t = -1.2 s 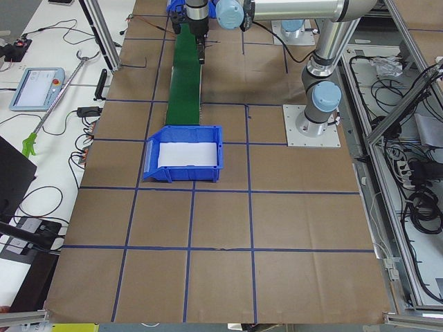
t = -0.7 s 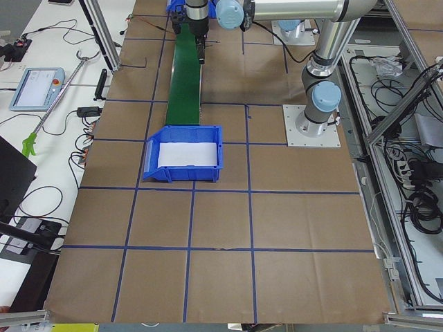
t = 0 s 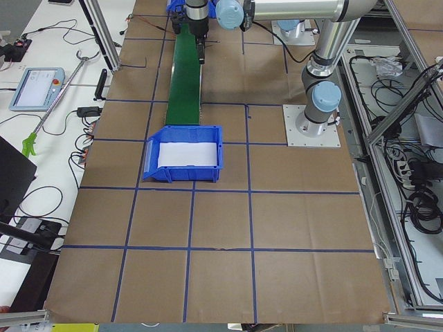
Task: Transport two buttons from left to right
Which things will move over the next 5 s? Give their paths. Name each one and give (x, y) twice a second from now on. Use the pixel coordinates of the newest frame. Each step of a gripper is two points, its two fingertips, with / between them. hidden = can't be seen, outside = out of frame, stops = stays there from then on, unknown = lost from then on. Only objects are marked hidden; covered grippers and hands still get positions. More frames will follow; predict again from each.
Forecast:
robot's right gripper: outside (189, 1)/outside (189, 2)/outside (188, 2)/outside outside outside outside outside outside outside outside

